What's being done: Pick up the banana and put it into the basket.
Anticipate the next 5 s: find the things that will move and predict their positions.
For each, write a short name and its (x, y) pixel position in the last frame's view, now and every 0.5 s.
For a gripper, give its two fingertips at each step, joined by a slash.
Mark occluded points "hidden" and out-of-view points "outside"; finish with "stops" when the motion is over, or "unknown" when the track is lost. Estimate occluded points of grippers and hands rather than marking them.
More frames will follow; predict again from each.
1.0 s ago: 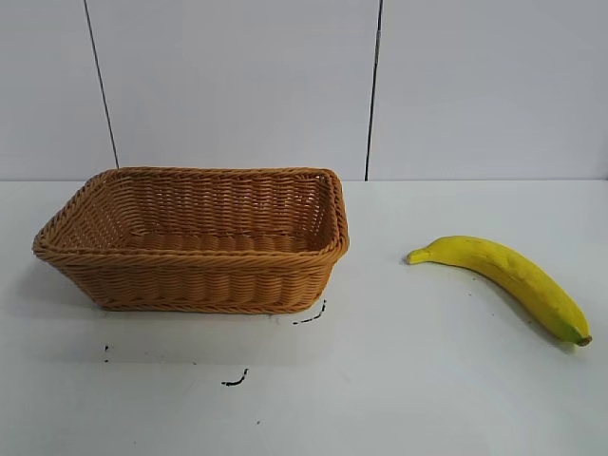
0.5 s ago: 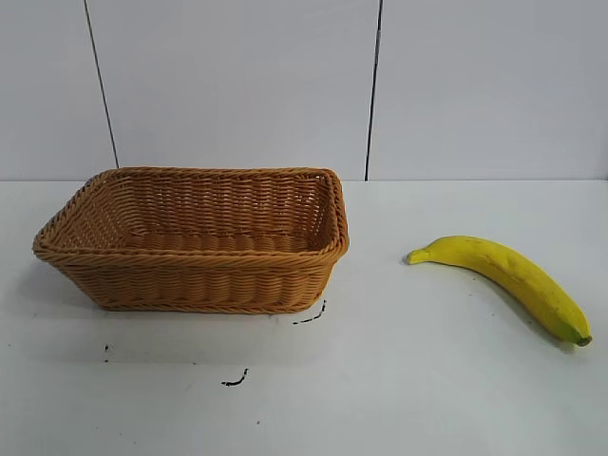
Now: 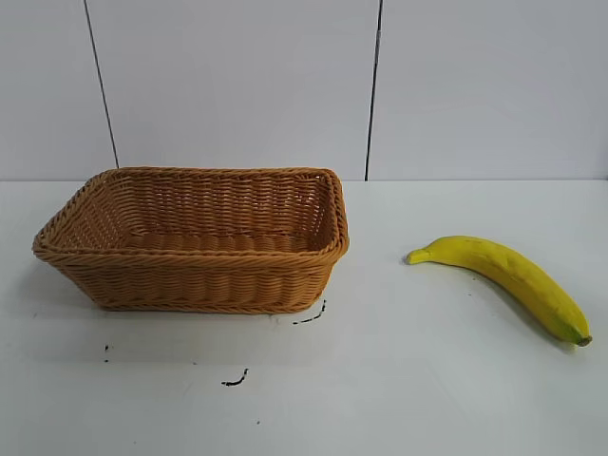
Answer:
yellow banana: (511, 276) (511, 276) (511, 276) (511, 276) (511, 276) (511, 276) (507, 276) (522, 168) (427, 77) (244, 92) (228, 146)
black robot gripper: outside outside (594, 184)/(606, 165) (517, 247)/(583, 227) (474, 278)/(540, 252) (482, 299)/(543, 273) (499, 288)/(532, 269) (515, 182)/(548, 164) (422, 92)/(452, 73) (246, 111)/(267, 89) (220, 149)/(242, 130)

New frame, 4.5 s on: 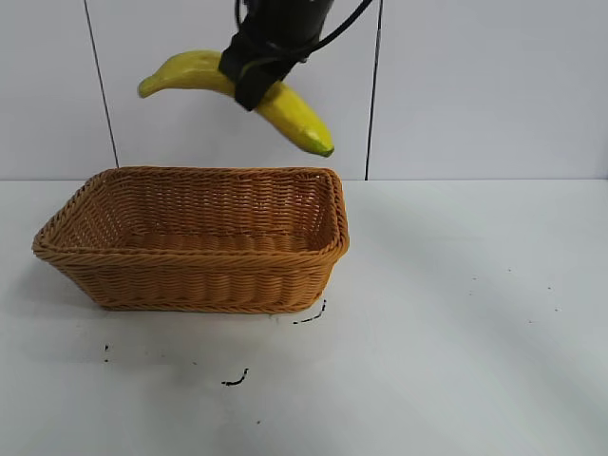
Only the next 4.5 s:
yellow banana: (245, 90) (228, 144) (212, 197) (200, 240) stops
black robot gripper: (247, 109)/(268, 87) (221, 147)/(243, 128) (195, 185)/(218, 169) (177, 209)/(203, 190) (256, 134)/(326, 120) (434, 127)/(504, 119) (513, 156)/(552, 144) (592, 184)/(599, 169) outside outside

